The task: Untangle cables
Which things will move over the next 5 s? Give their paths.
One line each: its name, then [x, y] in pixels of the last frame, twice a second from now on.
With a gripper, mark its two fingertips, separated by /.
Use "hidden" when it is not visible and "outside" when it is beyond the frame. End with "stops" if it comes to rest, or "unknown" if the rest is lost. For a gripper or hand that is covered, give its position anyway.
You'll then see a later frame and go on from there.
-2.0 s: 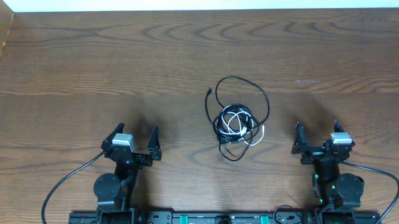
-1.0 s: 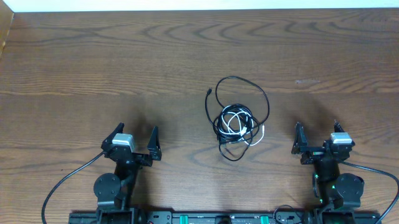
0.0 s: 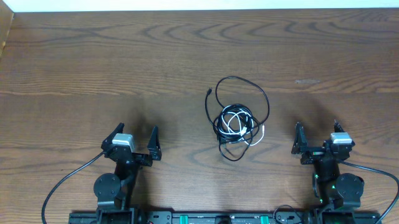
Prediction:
robot's left gripper: [124, 124]/[156, 128] [124, 124]/[156, 128] [124, 124]/[156, 128] [124, 124]/[156, 128] [128, 127]/[158, 130] [130, 123]/[159, 125] [133, 122]/[161, 123] [134, 124]/[162, 123] [134, 124]/[162, 124] [135, 127]/[162, 127] [136, 128]/[163, 128]

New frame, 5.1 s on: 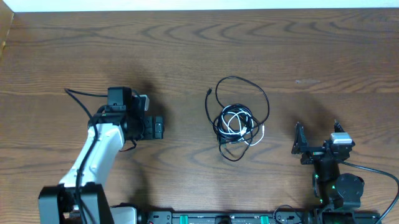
robot's left gripper: [136, 129]/[163, 129] [137, 129]/[163, 128] [137, 126]/[163, 125] [137, 119]/[163, 116] [137, 113]/[163, 109] [168, 108]/[191, 119] [190, 100]/[212, 117] stops

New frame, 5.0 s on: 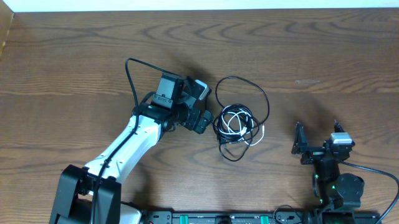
black cable: [238, 114] [238, 114] [238, 114] [238, 114] [238, 114] [238, 114] [238, 114] [239, 118] [248, 103] [254, 92] [255, 87]
white cable: [240, 125] [240, 125] [240, 125] [240, 125] [240, 125] [240, 125] [240, 125] [240, 127] [244, 102] [247, 85] [247, 79]
robot's left gripper: [190, 103]/[212, 118] [190, 103]/[212, 118] [206, 93]/[228, 112] [209, 92]/[231, 112] [208, 94]/[230, 114] [215, 113]/[236, 131] [213, 114]/[236, 126] [224, 116]/[225, 116] [234, 93]/[235, 94] [234, 73]/[235, 74] [235, 68]/[236, 69]
robot's right gripper: [299, 125]/[333, 124] [299, 125]/[333, 124] [299, 125]/[333, 124] [299, 125]/[333, 124] [299, 125]/[333, 124] [299, 125]/[333, 124] [299, 125]/[333, 124] [299, 125]/[333, 124] [299, 125]/[333, 124] [299, 125]/[333, 124] [284, 129]/[312, 120]

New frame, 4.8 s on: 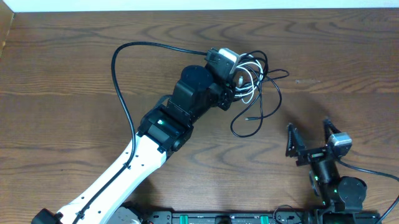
black cable: [255, 88] [256, 86] [248, 75] [244, 76] [238, 74] [229, 65] [236, 66] [236, 72] [228, 81] [231, 91] [232, 94]
white cable: [247, 80] [247, 78] [239, 70] [235, 73] [229, 74] [220, 66] [226, 67] [225, 70] [224, 83] [224, 92] [223, 81]
robot's left gripper: [235, 68]/[236, 69] [236, 66]/[237, 67] [227, 62]/[228, 62] [221, 68]/[222, 68] [220, 68]/[221, 67] [204, 61]/[205, 60] [214, 62]/[214, 61] [215, 66]/[216, 65] [216, 66]/[217, 65] [217, 67]/[217, 65] [214, 63]/[215, 63]
robot's right gripper: [290, 126]/[321, 120] [288, 122]/[315, 110] [273, 85]/[290, 77] [256, 94]/[266, 91] [252, 95]/[263, 94] [262, 73]/[270, 80] [246, 75]/[254, 84] [239, 77]/[247, 85] [229, 112]/[246, 121] [255, 123]/[276, 134] [262, 117]/[283, 127]

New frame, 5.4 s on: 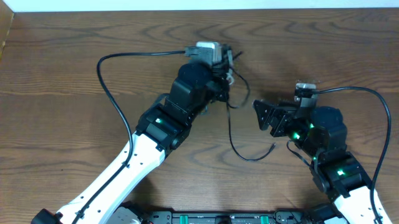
black cable: [233, 96] [245, 97] [257, 99] [259, 92] [249, 100] [246, 110] [241, 109] [231, 109] [223, 112] [222, 116] [228, 115]
white cable: [223, 72] [241, 79] [259, 86] [265, 80] [251, 90] [241, 103] [234, 106] [222, 99] [214, 91] [219, 98] [225, 95]
robot's left gripper: [227, 64]/[229, 64] [268, 76]/[269, 77] [248, 73]/[249, 74] [205, 58]/[206, 58] [200, 72]/[208, 74] [200, 73]/[214, 77] [206, 87]/[221, 100] [212, 93]/[214, 94] [200, 80]/[201, 80] [216, 94]/[217, 95] [226, 100]/[226, 101]
robot's right gripper: [255, 101]/[278, 100] [267, 70]/[291, 73] [272, 79]/[296, 89] [283, 78]/[283, 78] [243, 82]/[243, 81] [254, 90]/[254, 90] [238, 85]/[238, 85] [236, 80]/[236, 80] [231, 94]/[254, 73] [229, 87]/[256, 66] [235, 88]/[263, 70]

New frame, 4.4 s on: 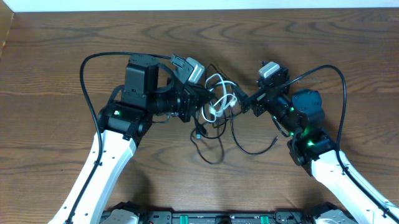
black cable: [221, 116] [227, 116] [233, 115] [235, 110] [235, 104] [235, 113] [233, 124] stops
white cable: [218, 99] [224, 96] [229, 92] [232, 86] [235, 80] [229, 94] [225, 115] [226, 116] [226, 116] [226, 116] [224, 113]
robot's left gripper: [213, 94]/[214, 94] [226, 100]/[226, 101] [206, 84]/[207, 84] [176, 80]/[182, 80] [186, 82]/[190, 83] [211, 93]/[217, 100] [207, 87]/[218, 99] [184, 81]/[202, 88] stops
robot's right gripper: [232, 84]/[260, 64] [228, 91]/[253, 68] [264, 82]/[297, 79] [268, 77]/[301, 78] [250, 67]/[264, 62] [233, 74]/[248, 61] [231, 82]/[248, 69] [237, 104]/[254, 88] [245, 111]/[249, 108] [239, 115]/[247, 107] [238, 104]/[238, 104]

